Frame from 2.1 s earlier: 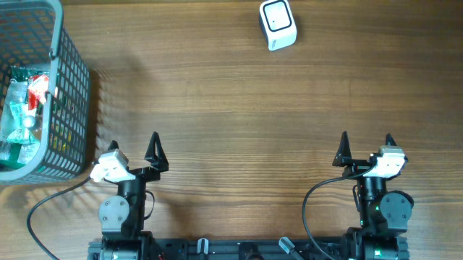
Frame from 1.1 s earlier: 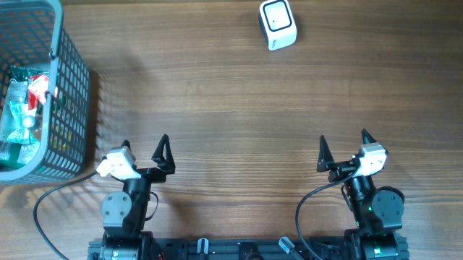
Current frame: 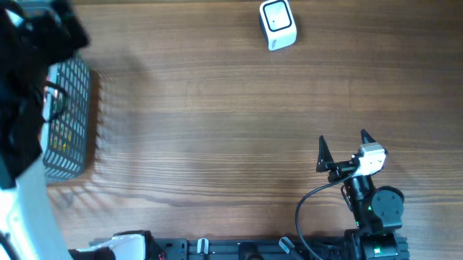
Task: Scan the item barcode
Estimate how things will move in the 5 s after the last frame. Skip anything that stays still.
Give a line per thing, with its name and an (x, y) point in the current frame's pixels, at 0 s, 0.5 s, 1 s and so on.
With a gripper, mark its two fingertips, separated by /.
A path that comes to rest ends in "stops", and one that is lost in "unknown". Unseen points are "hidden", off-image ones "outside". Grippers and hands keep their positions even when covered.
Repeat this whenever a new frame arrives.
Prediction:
pink tissue pack: hidden (41, 88) (41, 88) hidden hidden (87, 42) hidden hidden hidden hidden (278, 124)
jar with green lid: hidden hidden hidden hidden hidden (109, 58) (184, 83) (249, 112) (274, 131) (279, 134) (279, 134)
robot's left gripper: (6, 26)/(68, 6) outside (15, 87)/(46, 66) (48, 104)/(75, 88) (44, 97)/(57, 89) outside/(14, 22) (180, 78)/(198, 74) (253, 119)/(269, 118) (274, 129)/(289, 129) (267, 126)/(301, 130) (218, 81)/(221, 81)

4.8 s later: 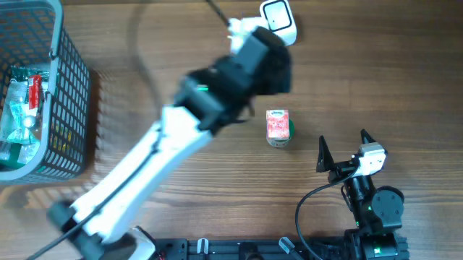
small yellow bottle with silver cap: (42, 126) (42, 126) (42, 126) (42, 126) (42, 126) (42, 126) hidden (103, 64) (218, 106) (250, 116) (250, 116)
robot's left gripper: (243, 68)/(287, 68) (252, 118)/(252, 118) (251, 123)/(261, 125) outside (22, 132)/(57, 115) (41, 122)/(52, 118) (5, 93)/(15, 88) (8, 44)/(23, 39) (226, 98)/(235, 99) (247, 105)/(255, 105) (226, 53)/(267, 57)

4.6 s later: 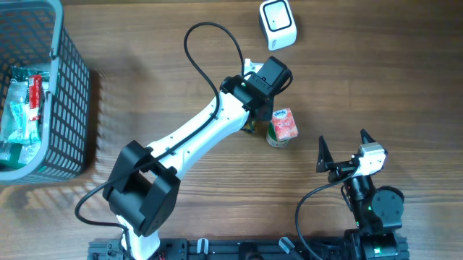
large flat green and white package: (24, 117) (24, 117) (24, 117) (24, 117) (24, 117) (31, 84) (178, 97) (179, 134) stops
small mint-green packet: (23, 123) (23, 123) (23, 123) (23, 123) (23, 123) hidden (176, 113) (179, 138) stops
red and white stick sachet: (34, 97) (34, 97) (34, 97) (34, 97) (30, 90) hidden (163, 56) (168, 103) (182, 110) stops
robot's left gripper: (247, 104)/(259, 106) (173, 6)/(223, 8) outside (11, 126)/(49, 120) (37, 126)/(37, 126) outside (177, 103)/(178, 103) (168, 126)/(202, 121) (150, 106)/(186, 96) stops
robot's right gripper: (321, 137)/(359, 131) (321, 137)/(359, 131) (321, 137)/(359, 131) (321, 137)/(359, 131) (321, 137)/(359, 131) (321, 138)/(359, 131) (321, 137)/(359, 131) (321, 137)/(359, 131) (321, 137)/(359, 131) (296, 156)/(330, 132) (312, 140)/(348, 115)

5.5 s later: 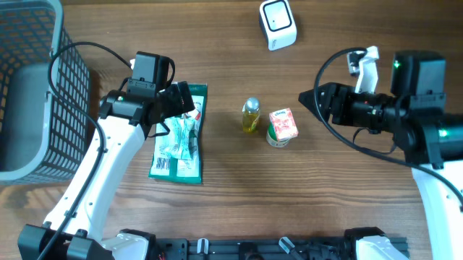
pink tissue pack: (284, 124) (284, 124) (284, 124) (284, 124) (284, 124) (284, 124) (284, 125) (284, 125) (262, 136) (231, 153) (221, 163)
robot's right gripper: (301, 97)/(318, 100) (273, 113)/(303, 106) (257, 114)/(284, 107) (259, 112)/(284, 111) (286, 123)/(301, 122) (275, 123)/(308, 122) (282, 124)/(299, 124) (285, 129)/(296, 129) (287, 131)/(287, 131) (229, 158)/(229, 158) (227, 158)/(230, 158)

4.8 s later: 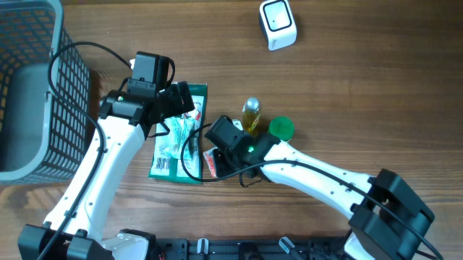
pink tissue pack: (218, 162) (226, 164) stops
jar with green lid: (279, 134) (279, 134) hidden hidden (279, 134) (279, 134) (279, 134) (279, 134) (279, 134) (284, 134) (289, 133)
small yellow bottle with silver cap: (250, 116) (250, 116) (250, 116) (250, 116) (250, 116) hidden hidden hidden (246, 97) stops
robot's right gripper: (224, 163)/(225, 163) (225, 158)/(233, 157) (222, 156)/(243, 152) (233, 106)/(269, 111) (241, 108)/(260, 111) (235, 93)/(246, 92) (233, 93)/(259, 88) (278, 104)/(314, 111) (270, 123)/(297, 134) (272, 134)/(294, 136) (269, 134)/(303, 133)

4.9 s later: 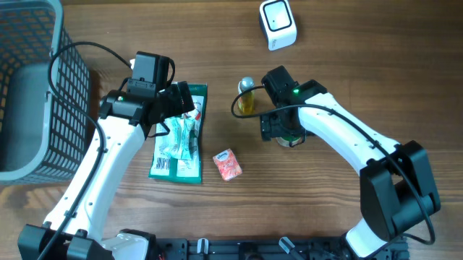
jar with green lid: (289, 133) (289, 133) (289, 133) (284, 137) (264, 154) (256, 156) (271, 137) (280, 125) hidden hidden (273, 7)
robot's right gripper: (269, 134)/(303, 130) (276, 132)/(306, 132) (275, 134)/(301, 135) (278, 136)/(298, 137) (247, 157)/(266, 167) (239, 155)/(256, 171) (250, 148)/(269, 160) (288, 82)/(311, 86) (273, 12)/(295, 9) (269, 2)/(288, 2) (264, 7)/(283, 7)

